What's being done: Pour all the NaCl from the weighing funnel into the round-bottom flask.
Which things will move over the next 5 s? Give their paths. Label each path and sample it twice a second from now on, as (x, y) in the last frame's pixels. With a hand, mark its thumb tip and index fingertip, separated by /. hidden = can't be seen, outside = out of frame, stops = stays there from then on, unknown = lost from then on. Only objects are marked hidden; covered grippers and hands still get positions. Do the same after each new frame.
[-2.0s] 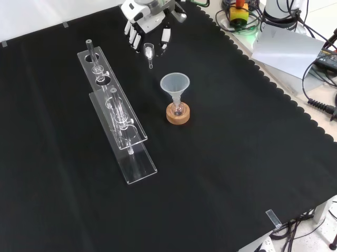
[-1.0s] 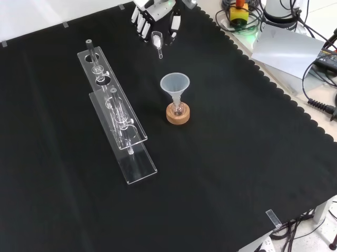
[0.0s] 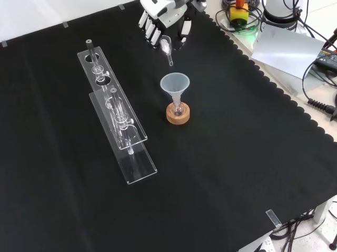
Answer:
clear glass weighing funnel: (167, 48) (169, 53) (169, 56) (169, 58) (169, 58) (170, 59) (170, 60) stops
white five-fingered robot hand: (176, 49)/(157, 47) (178, 53)/(160, 53) (178, 55)/(160, 56) (178, 57)/(160, 58) (178, 57)/(160, 58) (179, 56)/(160, 59) (179, 56)/(161, 60) stops

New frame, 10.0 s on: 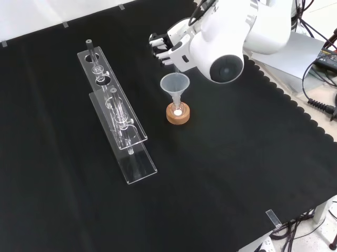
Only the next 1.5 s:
clear glass weighing funnel: (175, 59) (171, 57) (167, 55) (164, 54)
white five-fingered robot hand: (183, 54)/(165, 62) (180, 52)/(161, 58) (176, 50)/(157, 55) (173, 49)/(154, 52)

